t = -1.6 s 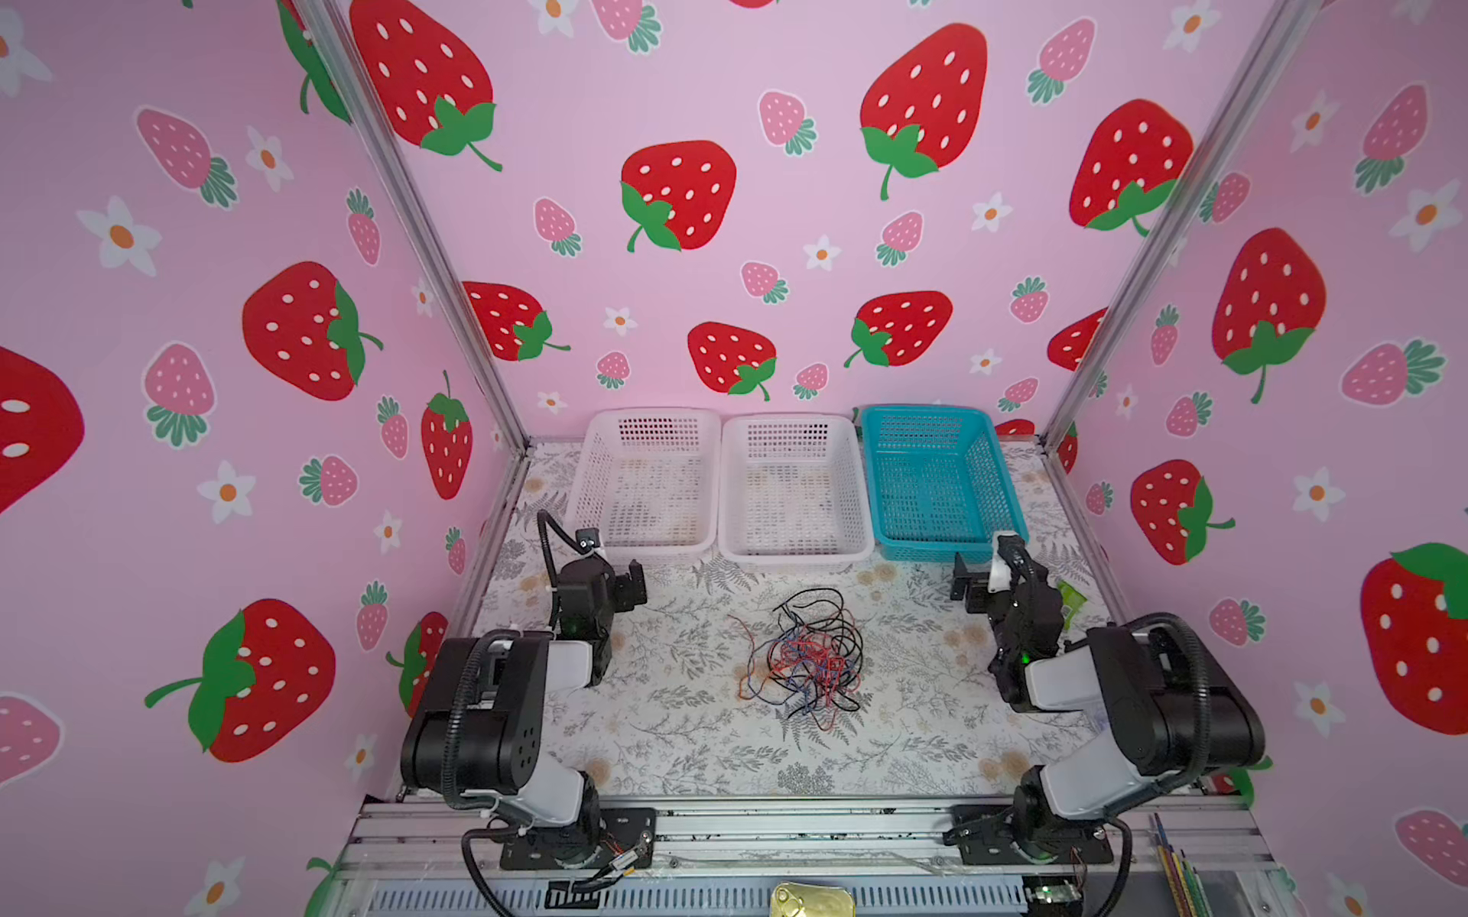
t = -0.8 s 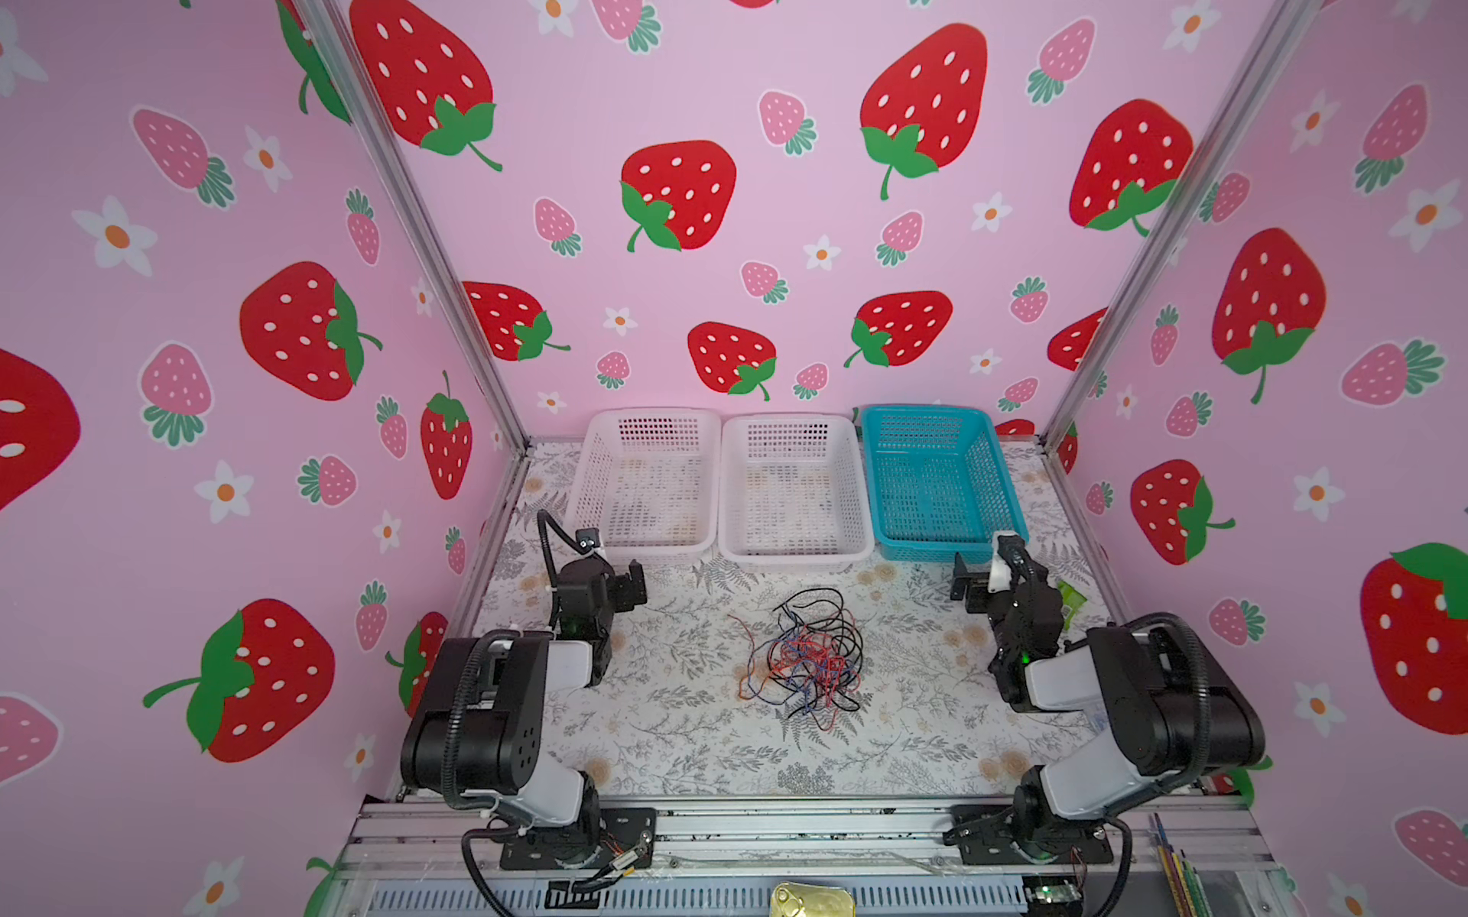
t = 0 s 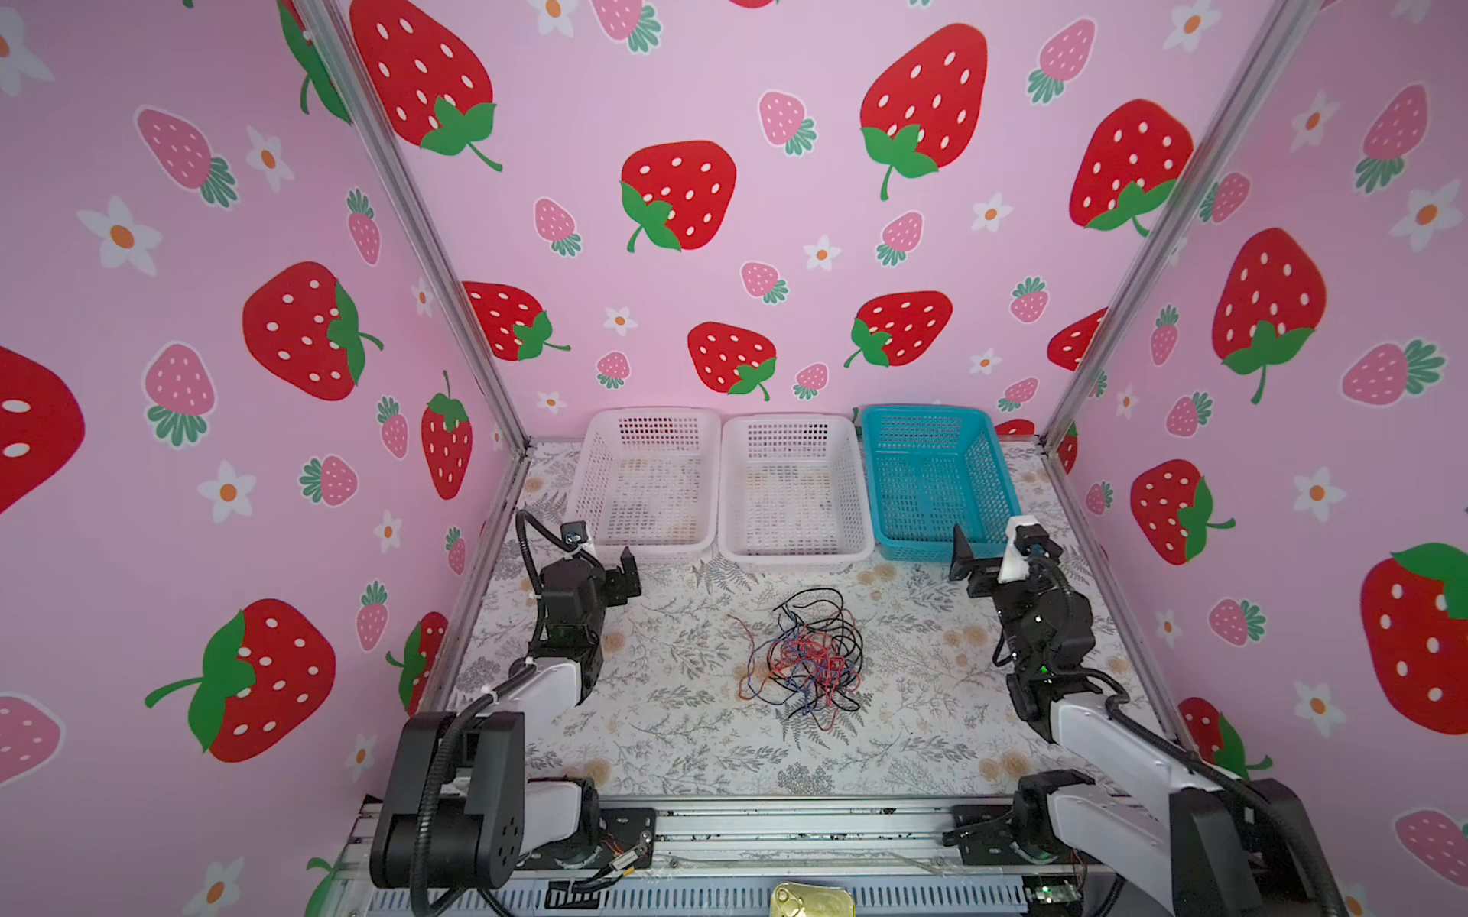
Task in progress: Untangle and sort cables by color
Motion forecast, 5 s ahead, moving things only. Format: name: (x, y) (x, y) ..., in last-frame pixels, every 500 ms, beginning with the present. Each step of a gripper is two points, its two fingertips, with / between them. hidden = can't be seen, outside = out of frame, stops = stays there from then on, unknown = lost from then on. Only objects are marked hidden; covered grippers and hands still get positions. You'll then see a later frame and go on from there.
robot's left gripper: (571, 559)/(627, 552) (568, 549)/(620, 530) (593, 544)/(637, 521) (621, 614)/(663, 584) (653, 653)/(704, 634) (681, 662)/(733, 648) (713, 666)/(761, 659) (734, 664)/(773, 661) (753, 668)/(771, 668) (754, 669)/(756, 669) (749, 671)/(752, 671)
robot's right gripper: (954, 527)/(1017, 521) (914, 536)/(952, 529) (850, 576)/(884, 560) (815, 649)/(833, 637) (824, 661)/(838, 656) (820, 666)/(830, 663) (805, 663)/(807, 662) (798, 661)/(800, 660) (798, 662)/(800, 660) (801, 666)/(809, 660) (812, 661)/(830, 651)

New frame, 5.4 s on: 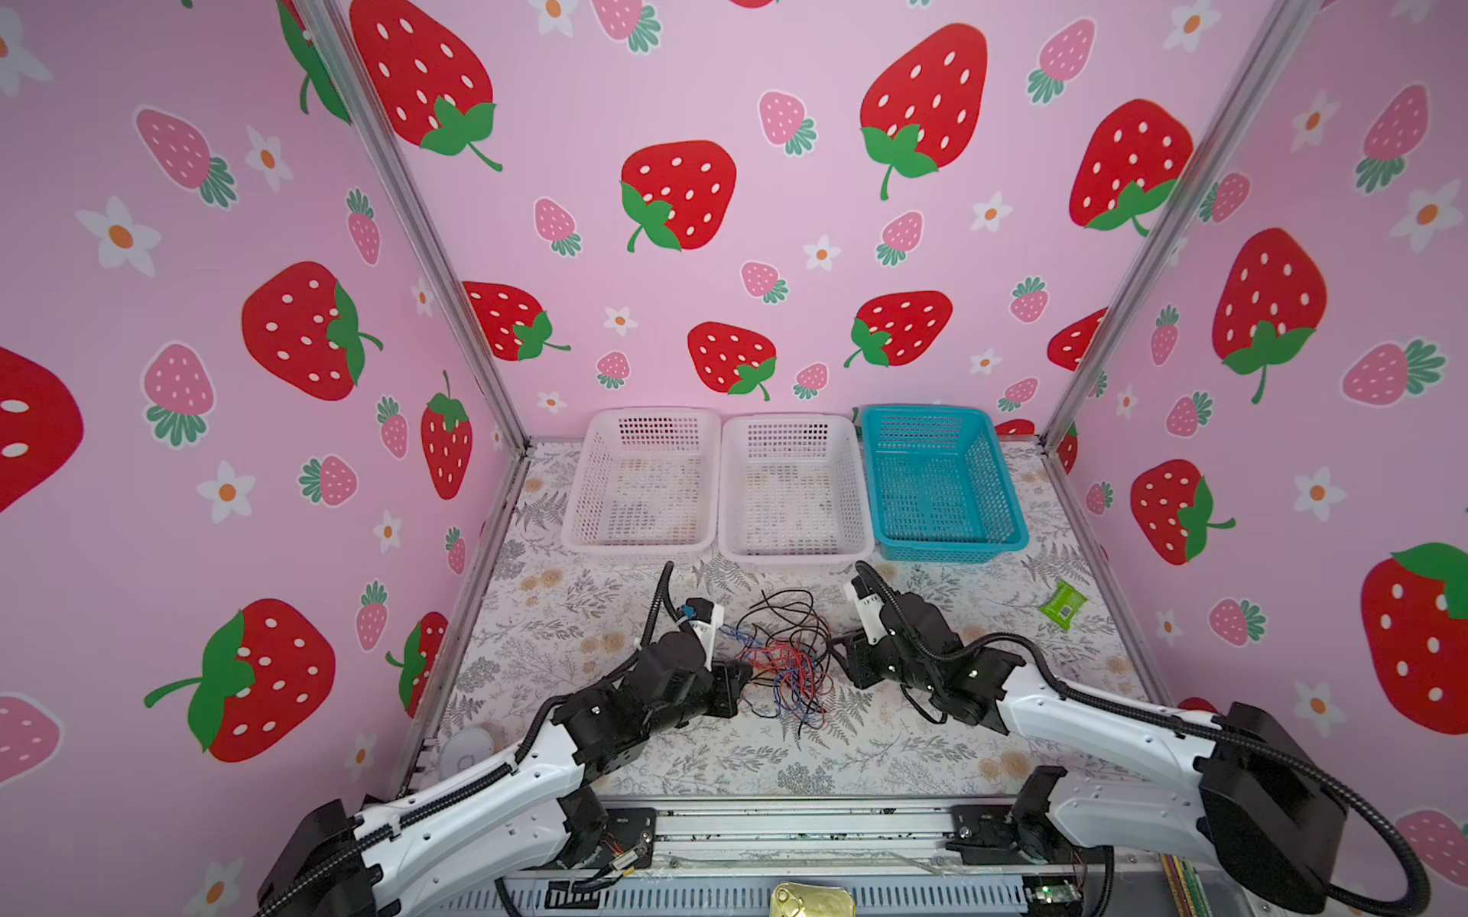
black cable: (794, 628) (790, 626) (789, 626) (792, 624) (798, 620) (833, 602) (879, 582) (850, 612) (840, 615) (858, 592) (923, 578)
blue cable: (780, 665) (778, 665) (777, 665) (773, 663) (768, 657) (759, 648) (753, 635) (764, 633) (766, 633) (763, 632) (746, 627)
tangle of red, black and blue cables: (787, 667) (784, 666) (781, 665) (778, 663) (774, 659) (775, 651) (778, 644) (787, 644) (791, 649) (784, 646) (770, 641)
robot's right gripper: (827, 645)/(844, 638) (816, 640)/(831, 634) (814, 645)/(830, 638) (818, 644)/(819, 643) (843, 610)/(845, 609) (904, 550)/(906, 550) (978, 523)/(980, 523) (913, 574)/(915, 573) (890, 578)/(892, 577) (907, 543)/(909, 543) (1013, 515)/(1016, 515)

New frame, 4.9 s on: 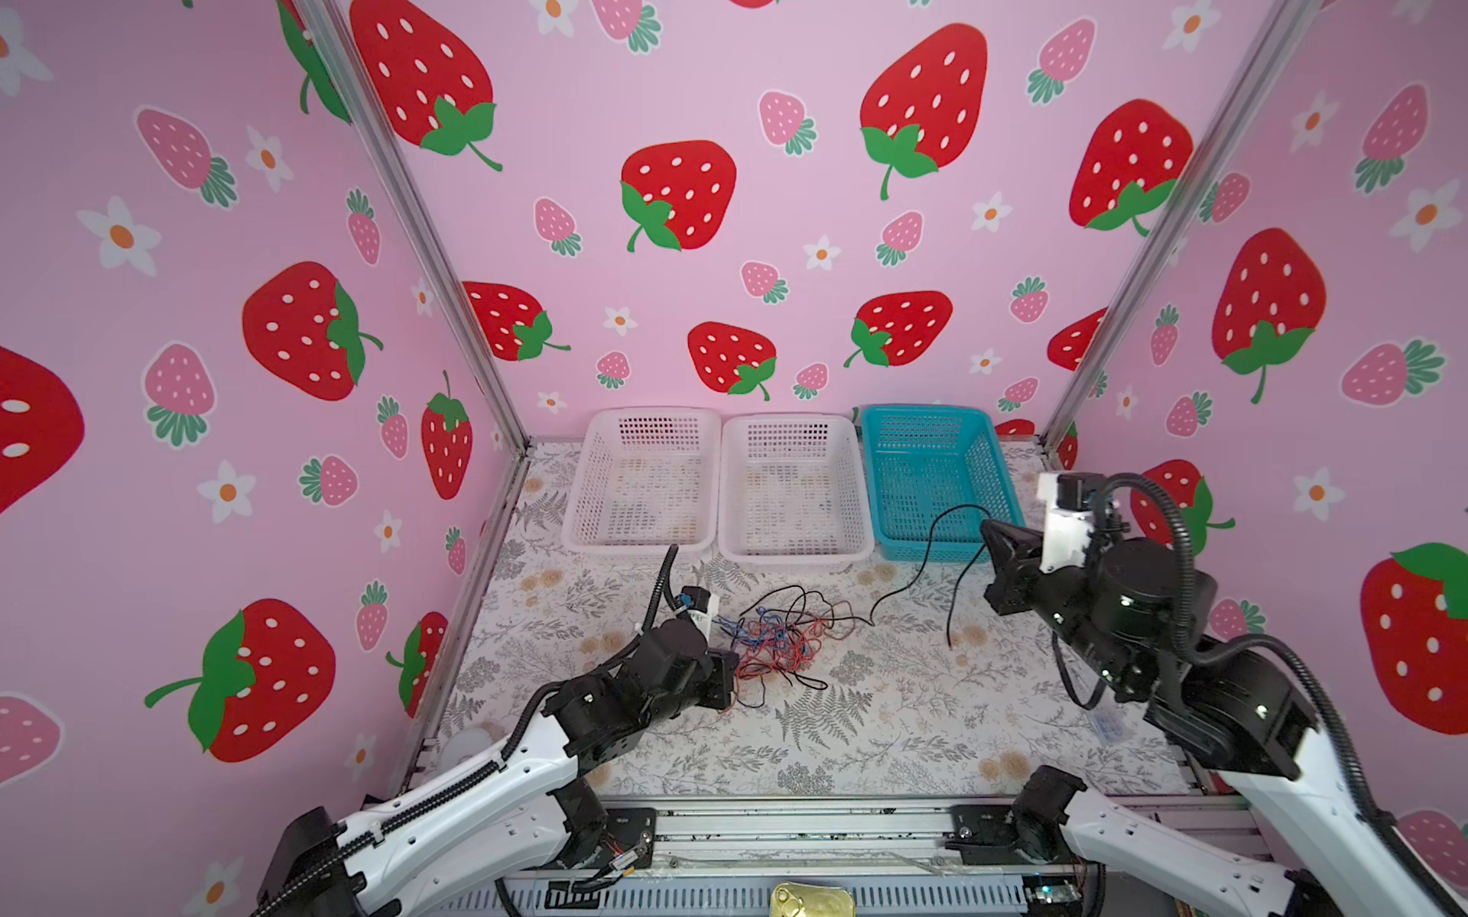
black cable: (904, 575) (1000, 587) (954, 571) (915, 528) (881, 467) (855, 420) (839, 416) (820, 437) (811, 457) (808, 468) (798, 494)
robot's right gripper: (983, 524)/(985, 523) (1043, 528)/(1046, 528) (979, 544)/(981, 543) (974, 465)/(977, 464) (935, 388)/(938, 388) (898, 344)/(901, 343) (870, 343)/(872, 343) (843, 383)/(845, 383) (831, 405)/(833, 405) (829, 420)/(831, 420) (818, 453)/(819, 453)

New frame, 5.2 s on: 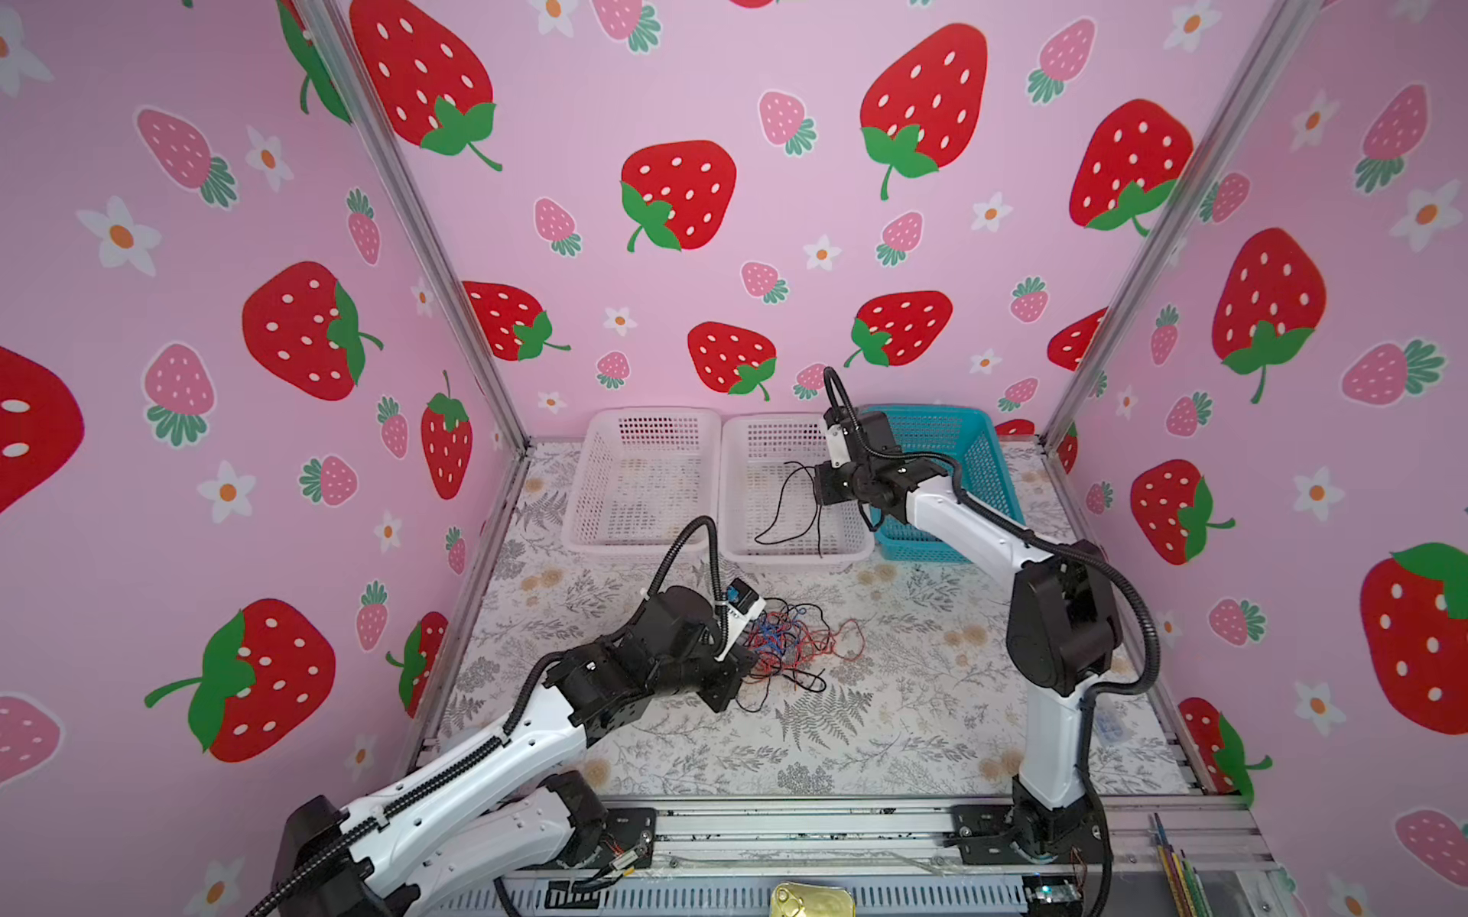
blue cable: (773, 635) (773, 635) (773, 635) (773, 635) (773, 635) (775, 628) (784, 617) (796, 610) (796, 610) (781, 615) (769, 626)
tangle of red, black and blue cables: (789, 649) (789, 649) (788, 649) (787, 649) (787, 649) (789, 644) (810, 630) (842, 628) (853, 630) (822, 648) (795, 669)
robot's left gripper: (754, 660)/(756, 661) (753, 660)/(755, 662) (752, 659)/(753, 660) (751, 658)/(753, 660) (750, 659)/(752, 660) (749, 659)/(750, 661) (731, 640)/(733, 641) (721, 635)/(723, 636) (715, 629)/(717, 630) (730, 637)/(732, 638) (730, 637)/(733, 639)
robot's right gripper: (816, 477)/(818, 476) (804, 479)/(829, 473) (799, 582)/(820, 568) (807, 642)/(828, 633) (798, 652)/(818, 649) (812, 636)/(814, 635) (872, 626)/(874, 626) (930, 605)/(932, 605) (954, 606)/(956, 605) (879, 628)/(896, 620) (794, 664)/(810, 647)

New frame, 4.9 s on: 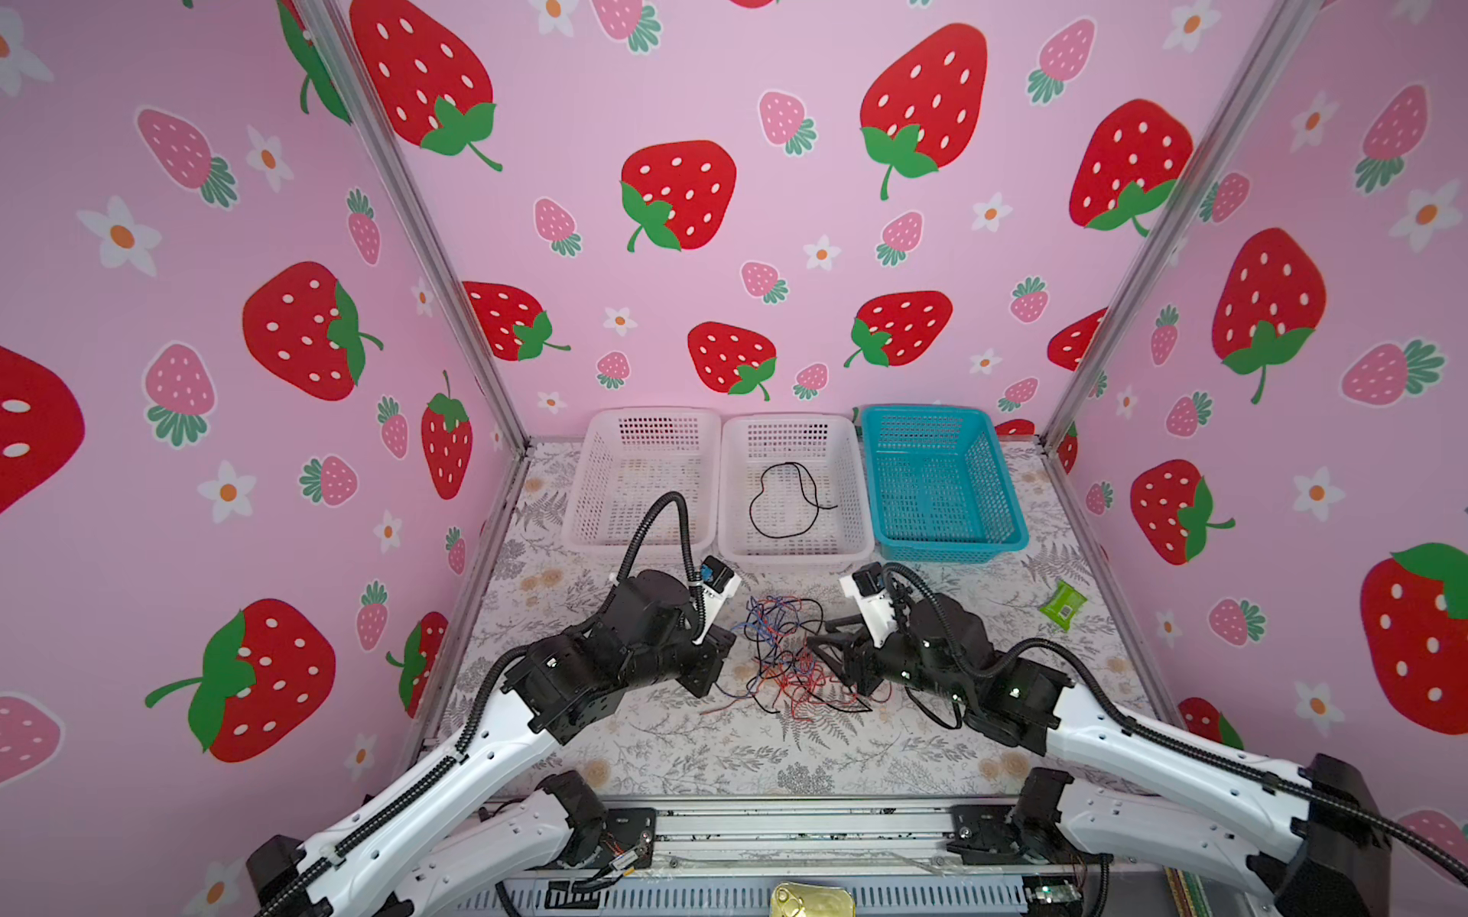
blue cable: (771, 626) (766, 626) (764, 626) (760, 622) (736, 614) (721, 619) (726, 625) (743, 624) (762, 657) (762, 679) (762, 680)
tangle of red, black and blue cables: (798, 669) (788, 668) (785, 663) (784, 659) (787, 642) (812, 632) (817, 627) (799, 650) (795, 682) stops
robot's left gripper: (732, 638)/(734, 640) (733, 637)/(734, 638) (731, 635)/(734, 636) (725, 629)/(727, 630) (683, 614)/(685, 614) (671, 616)/(674, 616) (683, 620)/(686, 621) (717, 623)/(719, 624) (740, 645)/(742, 647) (745, 664)/(746, 666) (747, 667)/(748, 669)
robot's right gripper: (806, 644)/(823, 629) (767, 667)/(779, 653) (750, 652)/(760, 644) (763, 641)/(764, 640) (841, 638)/(842, 638) (937, 594)/(939, 594) (927, 586)/(929, 586) (855, 631)/(875, 618) (821, 622)/(850, 600) (815, 645)/(845, 616) (795, 638)/(825, 604)

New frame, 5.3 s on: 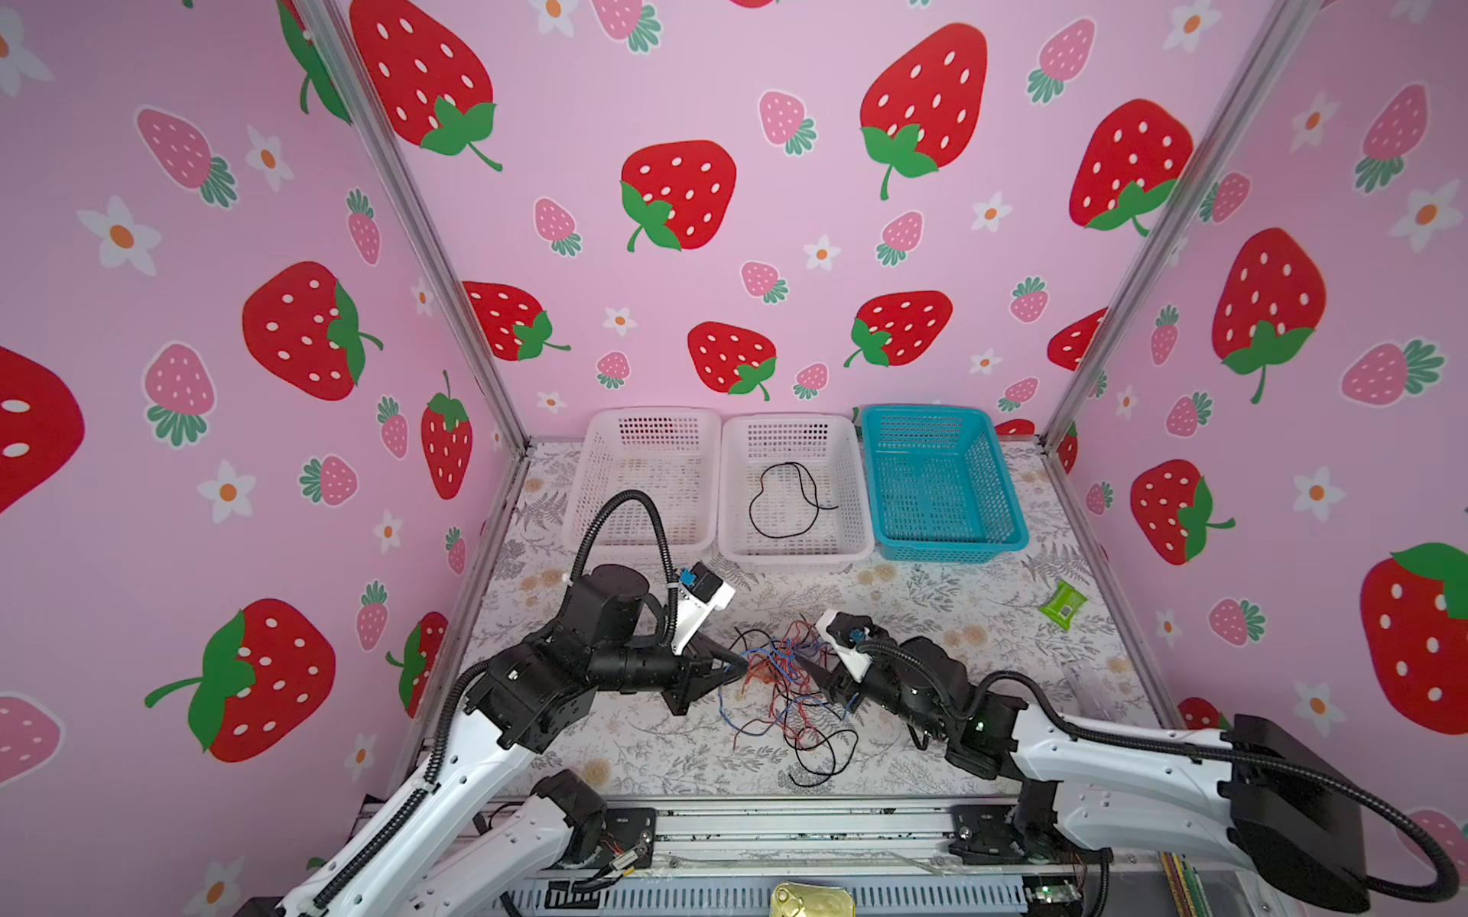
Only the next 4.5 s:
blue cable: (762, 681) (762, 684) (762, 687) (756, 685) (743, 676) (730, 645) (726, 600) (722, 563) (690, 520) (662, 486)
robot's left gripper: (745, 666)/(746, 668) (747, 670)/(749, 672) (749, 674)/(751, 676) (747, 671)/(748, 673) (734, 662)/(736, 663) (716, 646)/(718, 648) (708, 593)/(710, 594) (695, 553)/(698, 554) (660, 520)/(663, 520) (623, 479)/(625, 478)
robot's right gripper: (795, 655)/(823, 618) (793, 636)/(824, 603) (790, 630)/(809, 607) (795, 627)/(796, 625) (832, 605)/(834, 603) (862, 602)/(864, 601) (855, 615)/(871, 608) (863, 603)/(893, 591) (865, 604)/(900, 590) (863, 617)/(896, 602)

